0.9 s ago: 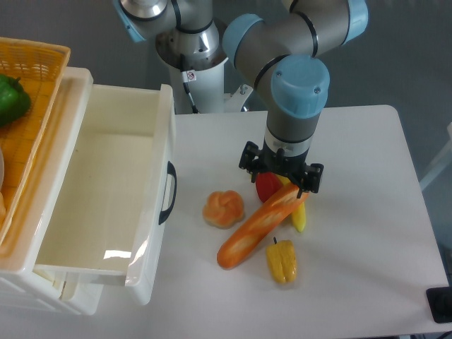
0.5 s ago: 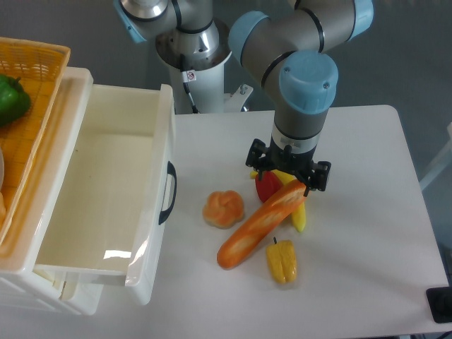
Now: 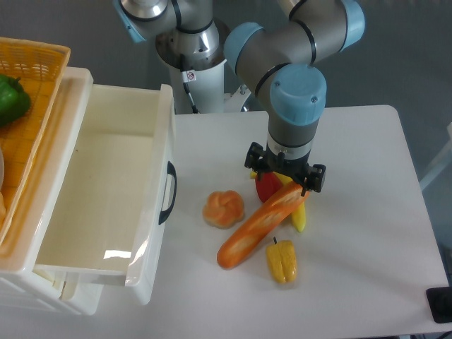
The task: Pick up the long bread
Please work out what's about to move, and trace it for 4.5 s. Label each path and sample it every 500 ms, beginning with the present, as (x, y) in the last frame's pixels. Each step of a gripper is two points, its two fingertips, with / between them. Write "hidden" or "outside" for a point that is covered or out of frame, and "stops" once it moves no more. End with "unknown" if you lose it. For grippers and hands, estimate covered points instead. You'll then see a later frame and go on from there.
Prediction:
long baguette bread: (263, 224) (263, 224) (263, 224) (263, 224) (263, 224) (263, 224) (263, 224) (263, 223) (263, 222) (263, 214)
gripper: (302, 191)/(262, 177) (300, 208)/(261, 197) (296, 222)/(262, 204) (289, 234)/(257, 214) (284, 234)/(252, 214) (276, 231)/(245, 210) (272, 231)/(242, 210) (264, 227)/(251, 218) (263, 222)/(260, 220) (263, 214)/(263, 214)

